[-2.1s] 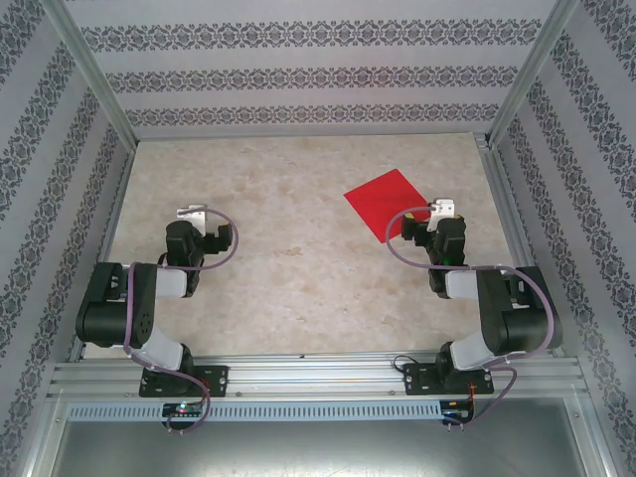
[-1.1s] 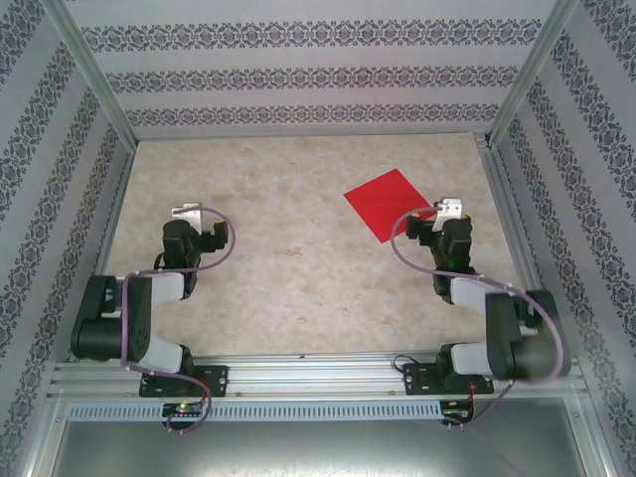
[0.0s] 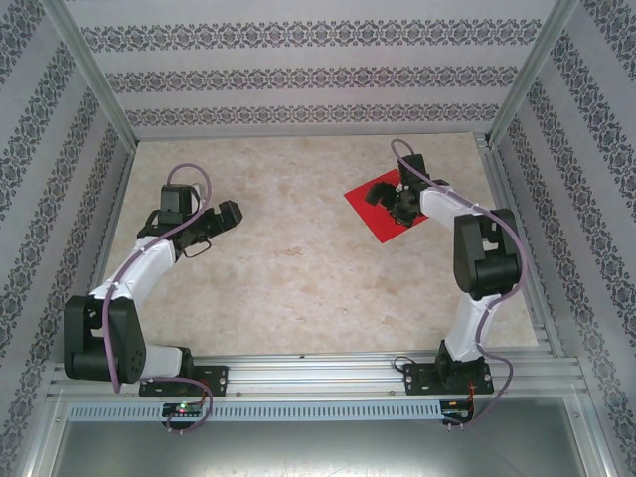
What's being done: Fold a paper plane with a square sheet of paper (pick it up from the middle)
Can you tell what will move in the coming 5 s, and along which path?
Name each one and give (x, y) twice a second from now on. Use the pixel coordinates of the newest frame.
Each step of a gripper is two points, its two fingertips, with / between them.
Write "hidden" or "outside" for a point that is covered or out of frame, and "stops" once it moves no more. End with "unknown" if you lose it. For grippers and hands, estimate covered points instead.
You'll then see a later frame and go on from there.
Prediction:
red sheet of paper: (390, 206) (380, 213) (353, 248) (353, 248) (368, 263) (371, 278) (371, 277) (374, 273) (377, 264) stops
robot's left gripper: (209, 227)/(237, 214) (226, 236)/(254, 224) (247, 245)/(274, 233) (259, 248)/(287, 236) (261, 249)/(289, 237) (259, 251)/(288, 238) stops
robot's right gripper: (371, 201)/(394, 217) (353, 220)/(377, 234) (326, 262)/(354, 273) (346, 226)/(373, 237) (362, 250)/(390, 262) (358, 255)/(391, 262) (358, 276)/(391, 269) (362, 260)/(394, 265) (362, 251)/(395, 258) (359, 259)/(392, 262) (362, 260)/(391, 263)

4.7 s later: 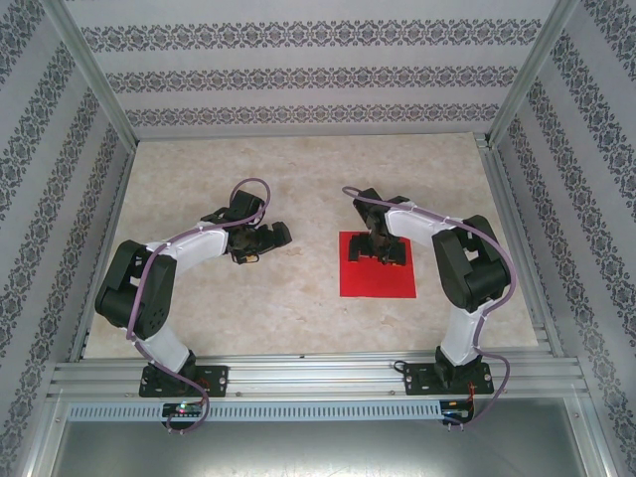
red sheet of paper: (377, 264) (379, 262) (356, 262) (334, 262) (311, 261) (313, 262) (314, 263) (316, 264) stops
robot's left gripper: (256, 253)/(286, 241) (256, 253)/(286, 241) (251, 252)/(279, 238) (245, 244)/(271, 228) (278, 253)/(293, 244) (299, 257)/(300, 257) (303, 257)/(304, 257) (304, 257)/(305, 257) (304, 257)/(305, 257) (304, 257)/(304, 257) (295, 252)/(307, 248)
robot's right gripper: (359, 261)/(391, 264) (366, 260)/(387, 262) (316, 248)/(323, 250) (294, 246)/(300, 249) (310, 257)/(318, 260) (313, 259)/(321, 262) (313, 258)/(330, 263) (315, 257)/(330, 259) (321, 255)/(339, 258) stops

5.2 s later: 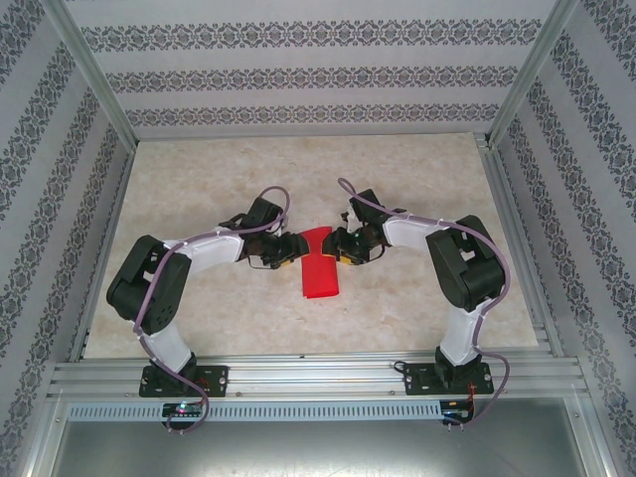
robot's left gripper: (294, 260)/(308, 253) (300, 262)/(314, 253) (301, 263)/(316, 253) (310, 258)/(316, 254) (314, 256)/(315, 256) (306, 261)/(307, 261) (328, 254)/(329, 253) (341, 255)/(342, 255) (321, 257)/(322, 257) (315, 258)/(317, 258) (308, 259)/(318, 257)
robot's right gripper: (324, 254)/(337, 260) (324, 253)/(336, 259) (325, 252)/(337, 259) (327, 249)/(338, 257) (340, 243)/(353, 253) (340, 246)/(354, 255) (352, 251)/(368, 259) (365, 250)/(382, 259) (358, 252)/(375, 260) (330, 256)/(347, 260) (329, 260)/(344, 263)

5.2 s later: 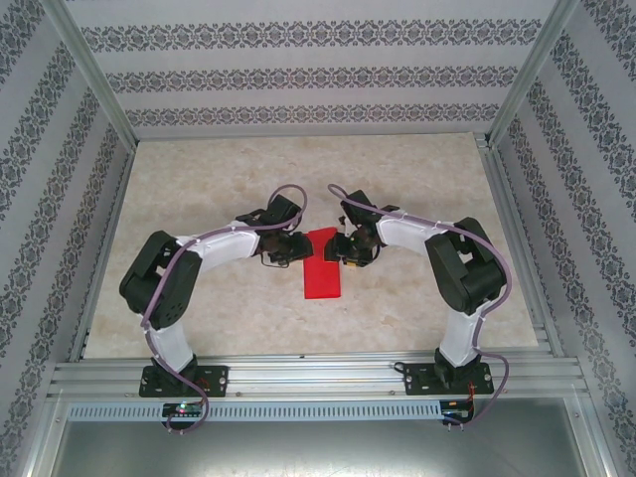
robot's left gripper: (298, 258)/(309, 254) (286, 254)/(297, 249) (295, 252)/(302, 247) (302, 256)/(306, 253) (308, 257)/(311, 255) (308, 259)/(309, 259) stops
robot's right gripper: (329, 261)/(345, 264) (328, 263)/(345, 265) (327, 265)/(345, 266) (327, 265)/(346, 266) (327, 265)/(346, 266) (326, 263)/(345, 264) (327, 246)/(335, 247) (321, 258)/(321, 258) (334, 261)/(334, 261) (350, 243)/(350, 243) (323, 251)/(323, 251)

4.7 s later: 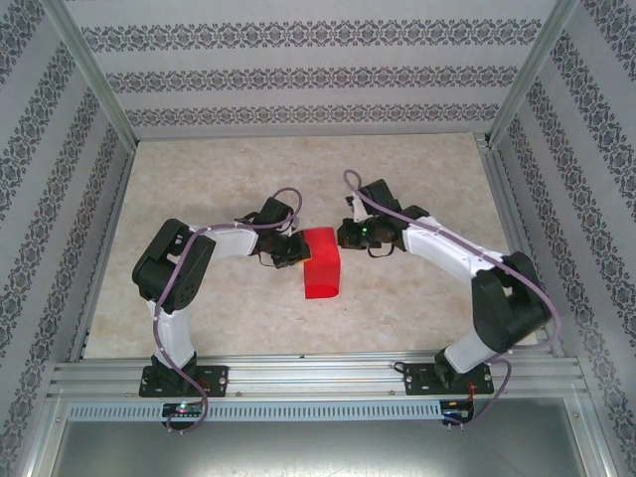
robot's right gripper: (340, 241)/(340, 241) (322, 255)/(322, 255) (344, 251)/(344, 251) (320, 245)/(320, 245) (333, 241)/(333, 241) (356, 230)/(356, 230) (324, 250)/(324, 250) (325, 242)/(325, 242) (352, 223)/(352, 223) (325, 258)/(325, 258) (323, 266)/(323, 266)

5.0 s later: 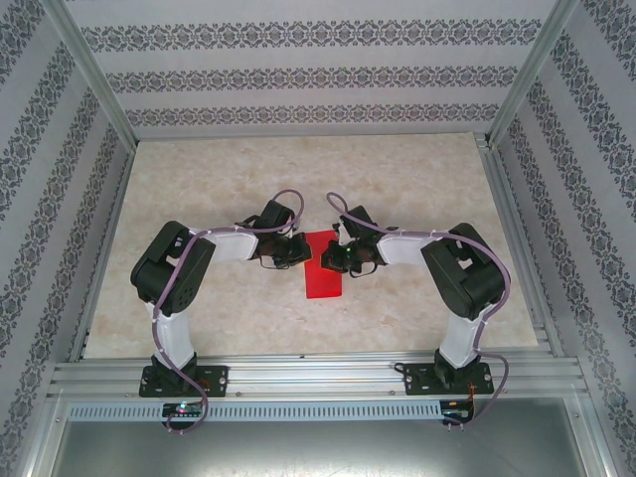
robot's left gripper: (307, 261)/(308, 261) (307, 261)/(308, 261) (307, 261)/(308, 261) (307, 261)/(308, 261) (307, 260)/(308, 260) (306, 260)/(307, 260) (306, 258)/(307, 258) (301, 255)/(301, 255) (295, 255)/(297, 255) (311, 267)/(317, 265) (335, 280)/(336, 280)
robot's right gripper: (324, 266)/(324, 266) (349, 267)/(349, 267) (326, 274)/(326, 274) (337, 286)/(337, 286) (346, 280)/(346, 280) (331, 290)/(331, 290) (345, 303)/(345, 303) (327, 246)/(327, 246) (323, 242)/(323, 242) (349, 256)/(349, 256) (346, 261)/(346, 261)

